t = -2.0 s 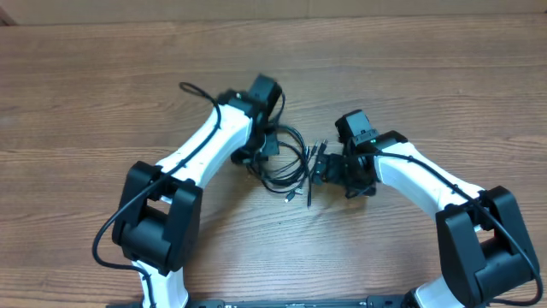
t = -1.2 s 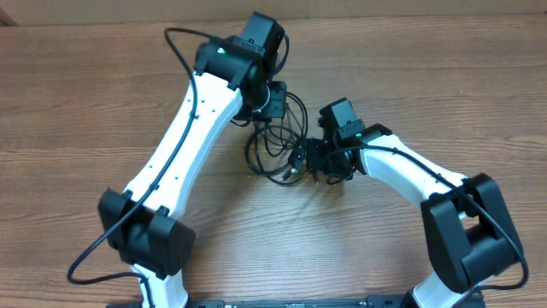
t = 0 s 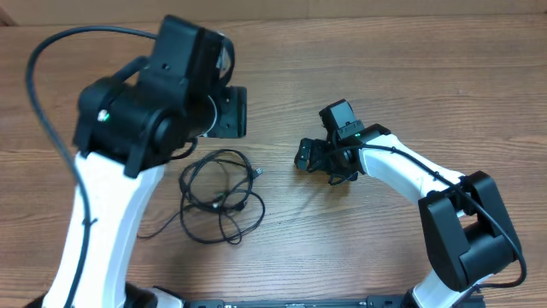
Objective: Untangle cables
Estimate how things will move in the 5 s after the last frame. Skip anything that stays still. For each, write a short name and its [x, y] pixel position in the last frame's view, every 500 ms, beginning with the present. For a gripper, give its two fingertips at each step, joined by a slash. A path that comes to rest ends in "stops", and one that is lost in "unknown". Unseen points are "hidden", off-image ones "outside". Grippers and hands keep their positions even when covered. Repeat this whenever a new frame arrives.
thick black cable: [220, 195] [221, 195] [221, 195] [222, 195] [227, 192] [229, 190] [229, 190] [229, 190] [229, 190] [229, 190] [260, 181]
thin black cable: [208, 210] [204, 205] [203, 204] [205, 204] [210, 206] [213, 207] [213, 207] [213, 207] [213, 207] [213, 207] [249, 189]
robot's left gripper: [205, 113]/[242, 114] [209, 158]/[251, 159] [195, 189]/[231, 185] [203, 200]/[211, 198] [254, 164]/[254, 164] [211, 157]/[242, 154] [191, 185]/[218, 182] [234, 173]/[234, 173] [245, 169]/[247, 168] [183, 175]/[213, 170] [215, 177]/[216, 177]
robot's right gripper: [298, 161]/[333, 169] [298, 162]/[333, 170] [299, 162]/[333, 170] [299, 162]/[333, 170] [301, 161]/[336, 170] [306, 159]/[341, 169] [285, 167]/[319, 174] [296, 167]/[330, 178] [344, 157]/[375, 180] stops

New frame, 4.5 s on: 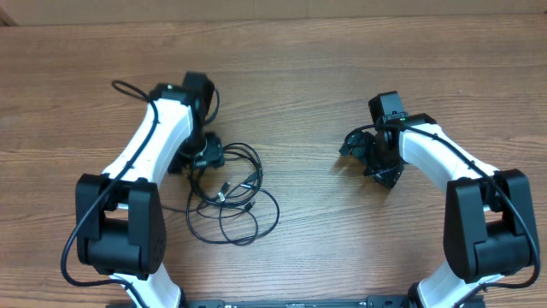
thick black cable: [229, 190] [260, 181] [291, 173] [289, 168] [284, 163] stops
thin black cable: [213, 207] [249, 189] [285, 171] [285, 161] [281, 155] stops
robot's left gripper: [183, 175]/[213, 170] [215, 177]/[216, 177] [283, 149]/[283, 149] [284, 126]/[285, 126] [258, 140]/[270, 141] [261, 149]/[279, 149] [266, 153]/[284, 152] [265, 159]/[284, 156] [264, 169]/[283, 166] [269, 163]/[289, 159] [278, 153]/[292, 149]
robot's right gripper: [345, 155]/[375, 178] [345, 155]/[375, 177] [345, 155]/[375, 177] [345, 155]/[376, 177] [345, 154]/[375, 177] [345, 154]/[376, 177] [385, 156]/[413, 183] [416, 157]/[440, 188] [419, 146]/[442, 177] stops

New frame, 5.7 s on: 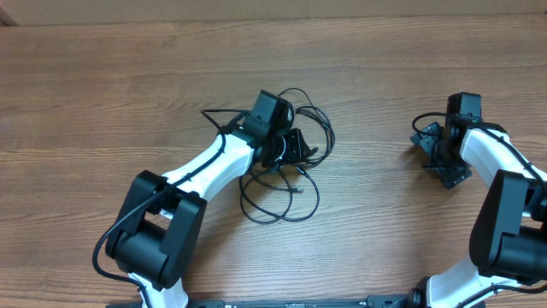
thick black cable: [287, 161] [292, 163] [292, 144] [284, 162] [278, 166] [278, 166] [278, 166] [278, 166] [279, 169] [282, 173] [282, 174]
thin black cable: [285, 154] [291, 156] [289, 144] [300, 171] [300, 175] stops
robot's left gripper: [299, 155]/[308, 152] [314, 146]/[314, 146] [310, 118]/[311, 118] [287, 145]/[287, 145] [283, 145]/[283, 145] [283, 146]/[283, 146] [283, 146]/[283, 146] [282, 145]/[283, 145] [282, 145]/[283, 145] [282, 144]/[284, 144] [280, 141]/[282, 140]

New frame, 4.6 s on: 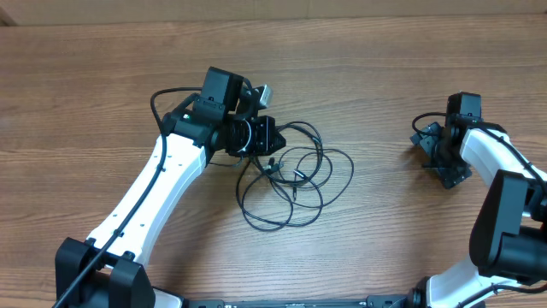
robot's left gripper: [282, 143]/[284, 143] [278, 139]/[281, 139] [263, 143]/[268, 142] [245, 130]/[261, 129] [257, 151]/[258, 151] [273, 179]/[284, 177] [285, 201]/[298, 198] [279, 200]/[290, 196] [282, 198]/[287, 195] stops

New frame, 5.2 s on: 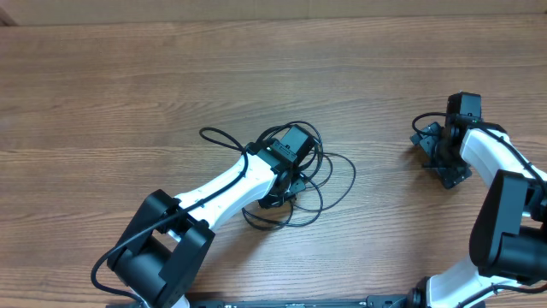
robot's left gripper: [282, 194]/[283, 194] [272, 199]/[293, 190] [271, 198]/[295, 188] [283, 191]/[283, 191] [284, 191]/[284, 190] [284, 190]/[284, 190] [284, 189]/[285, 189] [284, 190]/[284, 189] [281, 191]/[288, 188] [279, 191]/[290, 187] [275, 189]/[284, 185]
robot's right gripper: [419, 146]/[442, 177] [419, 146]/[442, 177] [419, 146]/[442, 177] [419, 146]/[442, 177] [419, 146]/[442, 177] [419, 146]/[442, 177] [418, 134]/[439, 165] [392, 160]/[406, 180] [362, 185]/[371, 191] [339, 187]/[349, 194] [333, 190]/[342, 197]

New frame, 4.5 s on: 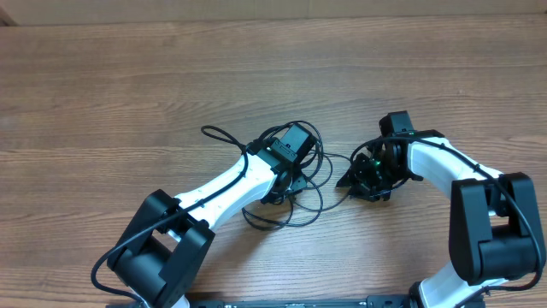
thin black cable: [303, 180] [302, 180] [302, 180] [301, 179] [298, 178] [296, 177] [288, 173] [273, 167] [264, 171] [260, 178] [256, 184]
robot's left gripper: [279, 191]/[290, 187] [275, 189]/[284, 185] [272, 198]/[282, 195] [273, 197]/[284, 194] [274, 199]/[282, 196] [273, 196]/[273, 196] [279, 152]/[279, 152] [249, 132]/[249, 132] [176, 151]/[177, 151] [135, 169]/[135, 169] [160, 165]/[160, 164]
robot's right gripper: [339, 187]/[349, 194] [333, 190]/[342, 197] [332, 192]/[338, 198] [335, 197]/[336, 198] [334, 197]/[336, 198] [320, 183]/[339, 201] [315, 178]/[340, 201] [315, 178]/[340, 201] [315, 178]/[340, 201] [315, 177]/[339, 200] [316, 157]/[337, 181]

